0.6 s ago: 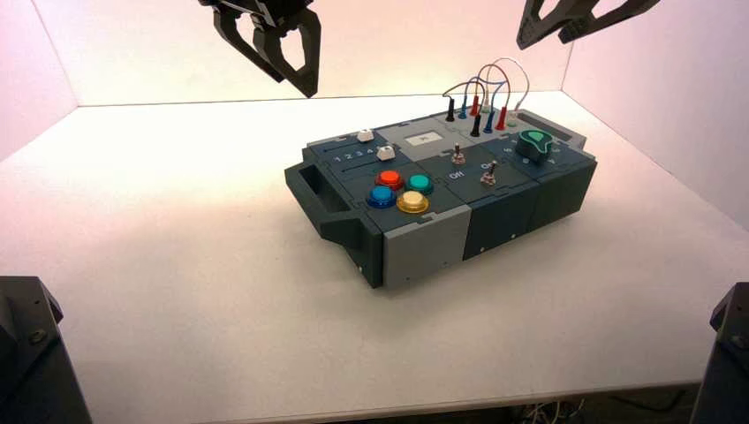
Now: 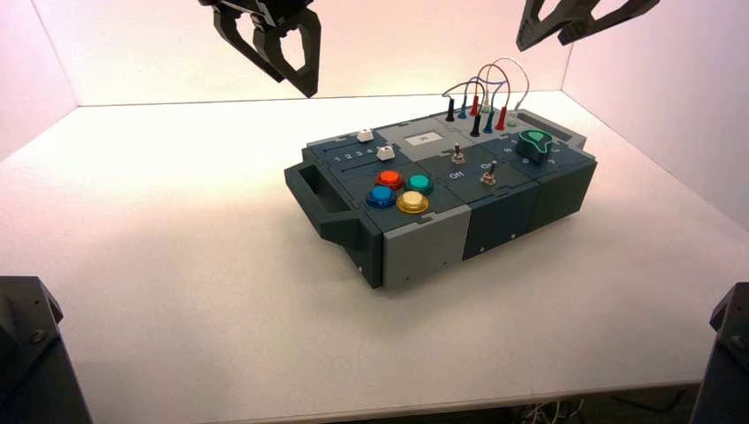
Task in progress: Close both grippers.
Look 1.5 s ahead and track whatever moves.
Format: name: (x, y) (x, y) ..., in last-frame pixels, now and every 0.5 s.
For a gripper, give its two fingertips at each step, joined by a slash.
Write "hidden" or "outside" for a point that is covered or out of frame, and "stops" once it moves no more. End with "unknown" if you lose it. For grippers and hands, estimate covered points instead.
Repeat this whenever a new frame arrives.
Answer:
robot's left gripper: (262, 63)/(318, 94) (263, 66)/(319, 98) (281, 89)/(281, 89) (281, 83)/(281, 83)
robot's right gripper: (505, 35)/(587, 30) (504, 38)/(586, 33) (545, 55)/(557, 53) (554, 47)/(556, 47)

